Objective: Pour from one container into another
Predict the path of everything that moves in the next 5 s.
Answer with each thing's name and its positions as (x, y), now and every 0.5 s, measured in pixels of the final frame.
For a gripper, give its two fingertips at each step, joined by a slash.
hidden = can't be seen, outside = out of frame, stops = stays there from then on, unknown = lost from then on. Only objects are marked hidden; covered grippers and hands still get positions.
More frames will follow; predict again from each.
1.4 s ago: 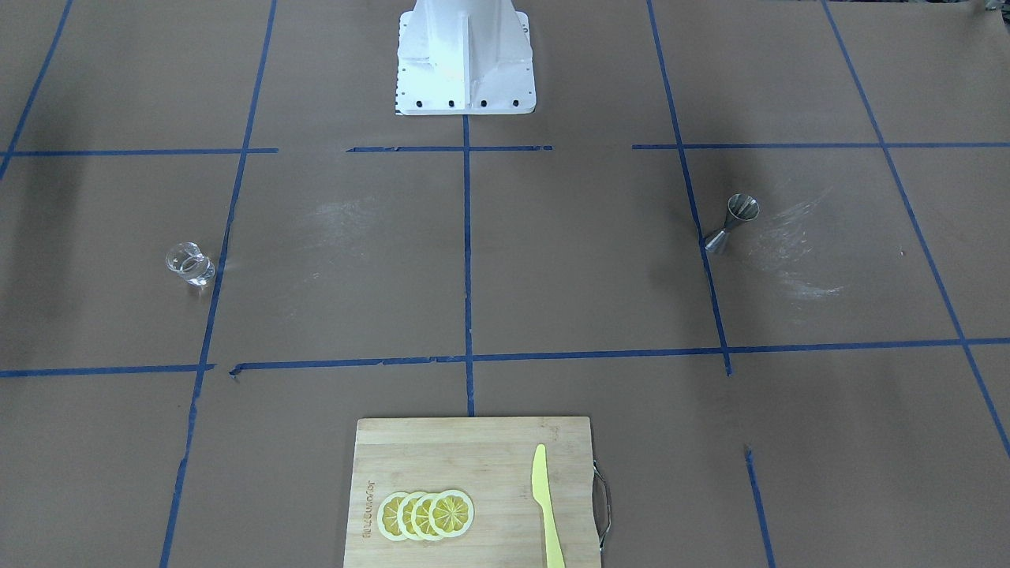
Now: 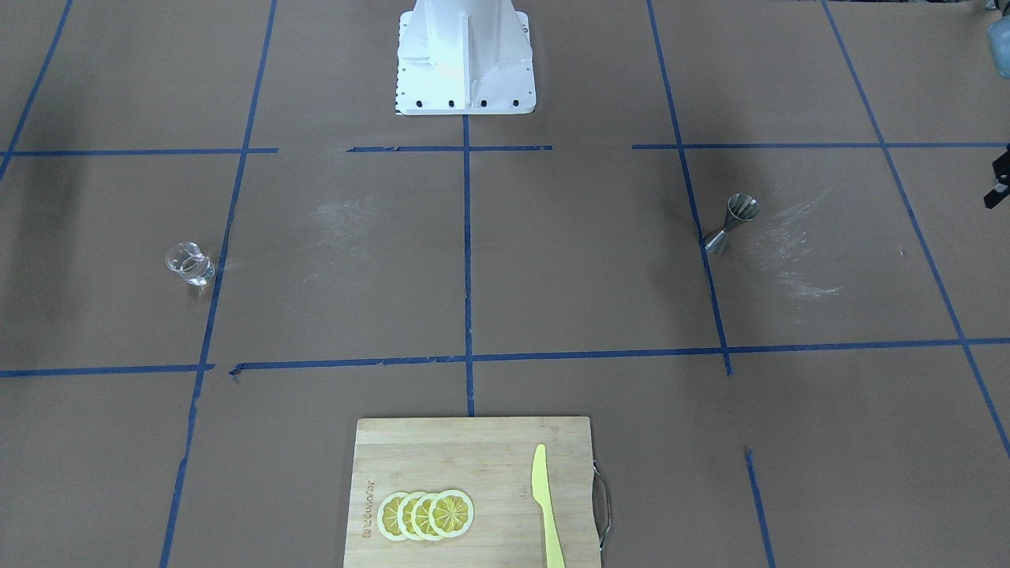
robot's left gripper: outside/(981, 207) (900, 235)/(846, 215) (837, 196)/(790, 180) (806, 193)/(755, 181) (796, 184)/(743, 175) (784, 184)/(731, 176) (771, 194)/(719, 187) (755, 210)/(705, 204) (745, 219)/(695, 214) (756, 225)/(706, 221) (759, 238)/(710, 236)

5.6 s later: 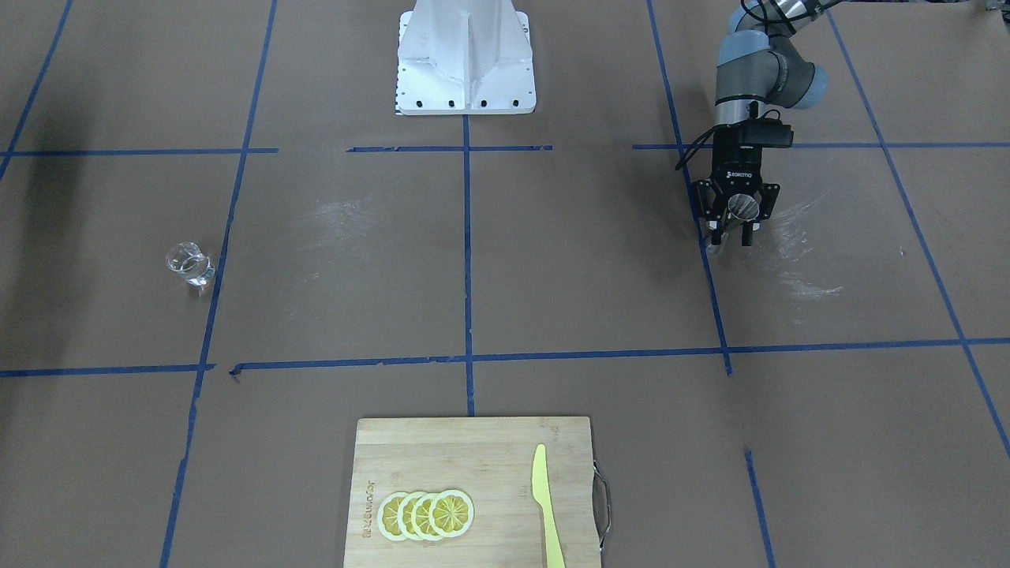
steel jigger: (732, 222) (736, 211) (740, 200) (742, 190) (737, 180) (724, 182) stops
robot's left gripper: (752, 245)/(712, 244) (739, 249)/(727, 248) (741, 239)/(728, 238) (742, 221)/(729, 219) (734, 213)/(721, 210) (717, 215)/(704, 211) stops
robot's right gripper: outside outside outside outside (156, 201)/(90, 218) (229, 187)/(166, 192) (227, 178)/(167, 177) (218, 202)/(159, 199) (245, 216)/(188, 214) (234, 233)/(177, 228) (227, 258)/(171, 250)

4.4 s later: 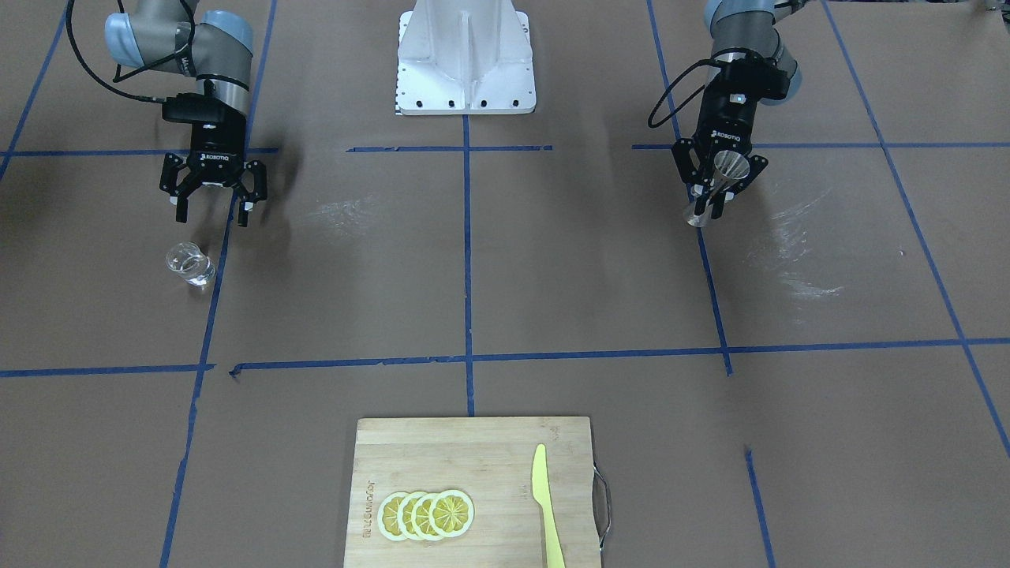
steel jigger: (718, 186) (718, 186) (718, 186) (718, 186) (718, 186) (719, 185) (721, 185) (712, 186) (689, 191) (666, 195) (615, 200)
small clear glass cup: (191, 265) (191, 265) (191, 265) (191, 265) (192, 265) (194, 265) (196, 265) (214, 259) (253, 245) (293, 232) (336, 208)
robot's left gripper: (716, 218)/(702, 215) (716, 219)/(702, 216) (716, 218)/(702, 215) (715, 218)/(702, 215) (715, 218)/(701, 215) (715, 218)/(701, 215) (717, 217)/(703, 214) (719, 217)/(706, 214) (718, 217)/(704, 214) (682, 226)/(669, 222) (611, 230)/(597, 227)
robot's right gripper: (238, 228)/(181, 224) (228, 256)/(172, 248) (220, 265)/(164, 256) (222, 268)/(166, 259) (218, 276)/(164, 268) (223, 279)/(170, 274) (223, 281)/(172, 276) (213, 284)/(181, 282) (240, 273)/(207, 273) (310, 253)/(275, 256) (362, 225)/(326, 230)

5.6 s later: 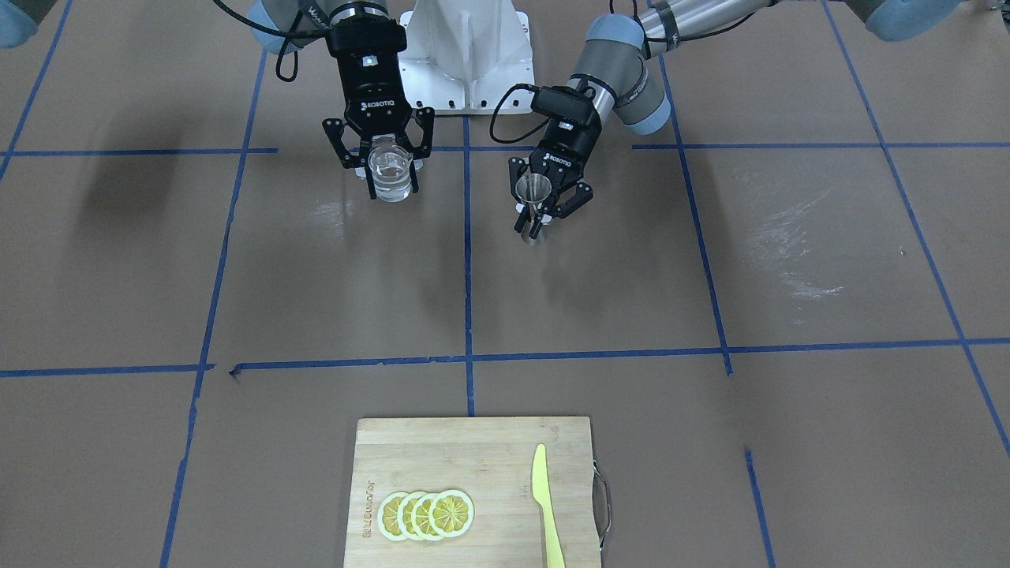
steel jigger: (533, 205) (488, 211) (471, 214) (458, 217) (456, 219) (454, 219) (452, 218) stops
small clear glass cup: (390, 172) (408, 166) (411, 165) (412, 164) (412, 162) stops
robot's left gripper: (532, 239)/(521, 234) (482, 242)/(470, 236) (453, 246)/(443, 240) (450, 248)/(439, 242) (449, 252)/(438, 246) (443, 250)/(433, 244) (441, 249)/(430, 243) (443, 251)/(432, 245) (441, 249)/(431, 243) stops
robot's right gripper: (413, 189)/(376, 194) (430, 183)/(393, 188) (434, 182)/(397, 186) (432, 183)/(395, 186) (432, 179)/(394, 180) (432, 174)/(395, 173) (433, 175)/(397, 174) (430, 171)/(395, 171) stops

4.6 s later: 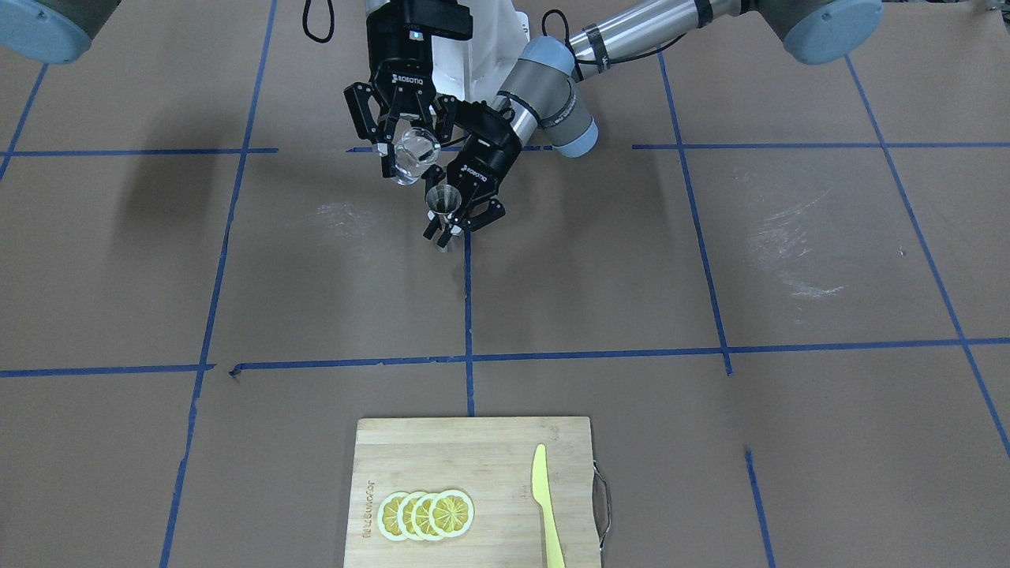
steel jigger: (447, 216) (445, 215) (444, 215) (442, 214) (440, 213) (439, 213) (439, 213) (439, 213) (439, 211) (439, 209) (485, 206)
small clear glass cup: (413, 155) (413, 155) (413, 156) (412, 158) (410, 159) (410, 160) (410, 161) (410, 161) (410, 156) (409, 151) (378, 157)
robot's left gripper: (438, 247)/(427, 241) (435, 247)/(424, 240) (434, 247)/(423, 240) (432, 246)/(421, 240) (431, 245)/(420, 239) (430, 245)/(419, 238) (429, 245)/(419, 238) (430, 245)/(419, 238) (429, 244)/(418, 238) (429, 243)/(418, 236) (459, 232)/(448, 225)
robot's right gripper: (426, 175)/(392, 173) (424, 177)/(392, 175) (422, 177)/(391, 175) (420, 179)/(389, 176) (416, 181)/(386, 178) (415, 182)/(385, 178) (413, 183)/(385, 179) (413, 183)/(385, 179) (416, 178)/(386, 175) (423, 171)/(388, 169) (392, 164)/(353, 168)

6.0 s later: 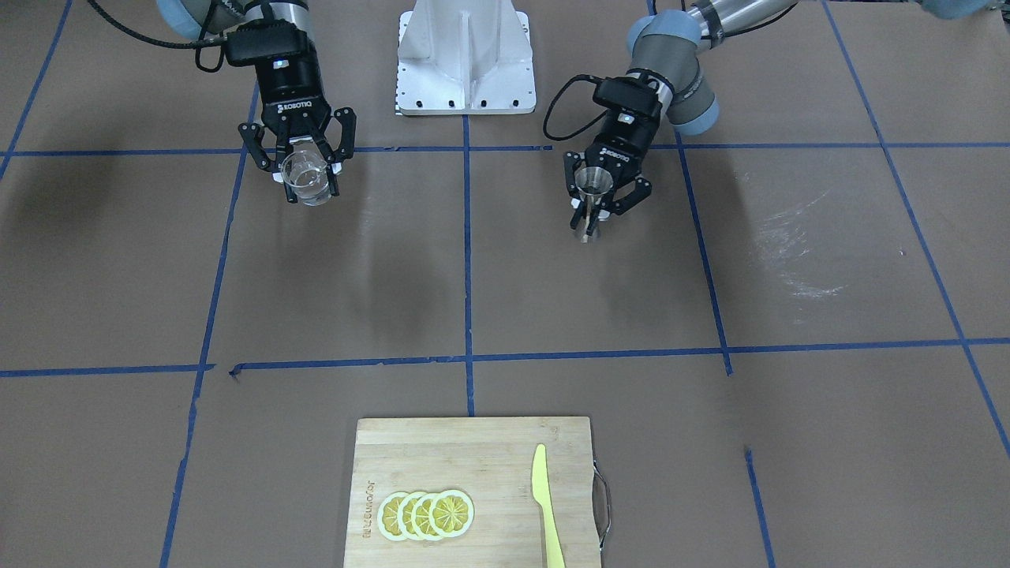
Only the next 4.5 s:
steel jigger: (592, 200) (672, 200) (753, 199) (808, 200) (831, 201) (832, 201) (824, 200) (817, 198) (814, 196) (810, 194)
small clear glass cup: (308, 175) (299, 189) (291, 203) (286, 213) (286, 217) (288, 217) stops
robot's left gripper: (616, 233)/(604, 228) (730, 225)/(716, 221) (780, 232)/(766, 229) (815, 229)/(802, 226) (835, 231)/(822, 229) (827, 228)/(815, 227) (819, 227)/(807, 226) (813, 226)/(802, 225) stops
robot's right gripper: (323, 203)/(287, 210) (311, 220)/(275, 226) (309, 228)/(273, 233) (309, 232)/(274, 236) (308, 236)/(272, 240) (308, 236)/(273, 240) (310, 235)/(275, 239) stops

